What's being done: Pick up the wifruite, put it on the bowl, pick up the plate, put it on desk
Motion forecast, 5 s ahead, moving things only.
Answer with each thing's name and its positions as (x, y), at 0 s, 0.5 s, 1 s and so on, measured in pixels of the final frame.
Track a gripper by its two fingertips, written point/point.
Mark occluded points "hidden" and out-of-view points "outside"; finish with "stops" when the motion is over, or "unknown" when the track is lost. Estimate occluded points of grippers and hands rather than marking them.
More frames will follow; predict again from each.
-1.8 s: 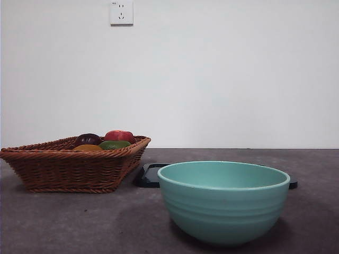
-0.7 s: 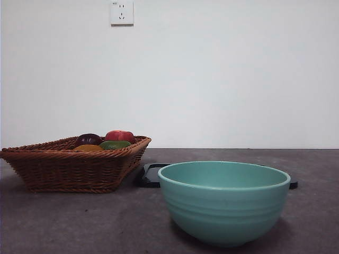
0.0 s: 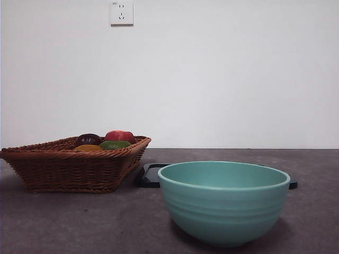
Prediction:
orange fruit: (87, 157) (87, 157) (87, 157) (87, 157) (86, 157) (81, 126) (87, 38) (164, 72) (219, 130) (221, 192) (220, 197)
left gripper: outside outside outside outside (64, 158)/(103, 158) (67, 132)/(96, 133) (68, 41)/(110, 41) (141, 80)/(194, 77) (194, 140)/(252, 138) (195, 198)/(261, 202) (189, 194)/(279, 199)

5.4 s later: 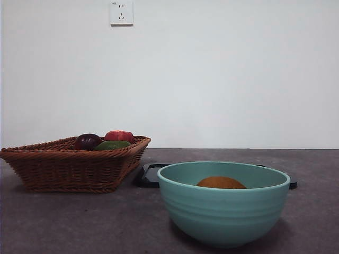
orange fruit: (221, 201) (221, 201) (221, 201) (221, 201) (221, 201) (222, 201) (228, 198) (212, 169) (202, 148) hidden hidden
teal bowl: (224, 203) (224, 203) (224, 203) (224, 203) (224, 203) (224, 203) (239, 202) (222, 169) (208, 150) (210, 161) (210, 161)
right gripper: outside outside outside outside (264, 105)/(333, 125) (249, 180)/(316, 177) (276, 198)/(285, 195) (256, 160)/(262, 158) (233, 145)/(238, 146) (235, 128)/(254, 131) (244, 57)/(294, 61)

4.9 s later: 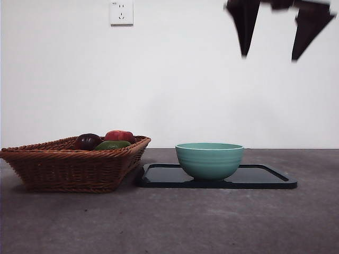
left gripper: outside outside outside outside outside (153, 75)/(210, 66) (176, 109)/(226, 107) (183, 141)/(232, 142) (187, 154)/(233, 155) (192, 154)/(224, 154) (191, 114)/(222, 112)

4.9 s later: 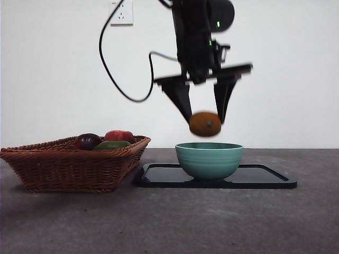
orange fruit: (205, 124) (204, 67) (78, 52) (67, 118) (77, 148) (83, 159) stops
left gripper: (191, 125)/(222, 124) (190, 71)/(223, 65) (62, 46)/(103, 57) (55, 116)/(89, 118) (65, 149)/(94, 149) (67, 145)/(106, 143) (55, 100)/(102, 94) outside outside outside outside
right gripper: outside outside outside outside outside outside outside outside outside (214, 83)/(270, 99) (222, 128)/(261, 137)

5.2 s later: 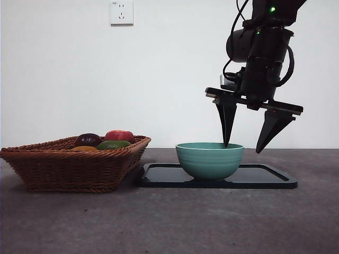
teal bowl: (210, 161) (215, 145) (218, 132) (211, 180) (212, 198) stops
right gripper: (226, 148)/(257, 153) (244, 145)/(249, 146) (253, 125)/(259, 124) (244, 172)/(252, 167) (238, 189)/(262, 183) (249, 106)/(297, 119) outside outside outside outside outside

